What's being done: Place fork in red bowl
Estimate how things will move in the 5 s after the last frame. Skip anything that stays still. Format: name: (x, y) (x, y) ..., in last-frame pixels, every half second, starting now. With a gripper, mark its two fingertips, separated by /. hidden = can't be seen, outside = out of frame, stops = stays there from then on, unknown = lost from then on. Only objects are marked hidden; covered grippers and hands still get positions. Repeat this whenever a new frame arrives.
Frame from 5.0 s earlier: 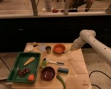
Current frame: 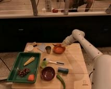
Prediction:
small metal fork: (57, 46) (57, 46) (57, 46) (57, 46) (57, 46) (56, 46) (56, 46) (56, 46) (57, 47) (59, 49) (60, 50)
robot's right gripper: (62, 47)/(62, 46) (62, 47)/(62, 45) (62, 47)/(62, 46) (62, 48)/(61, 46) (61, 48)/(61, 45) (61, 48)/(61, 45) (61, 48)/(61, 46) (61, 49)/(61, 45) (62, 51)/(62, 43) (63, 51)/(63, 42) (63, 51)/(63, 42)

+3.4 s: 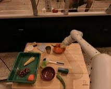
small metal fork: (56, 46) (57, 47) (59, 49) (60, 50) stops
robot's right gripper: (61, 49)/(61, 46) (62, 51)/(62, 43) (63, 51)/(63, 42) (63, 51)/(63, 42) (63, 52)/(63, 43) stops

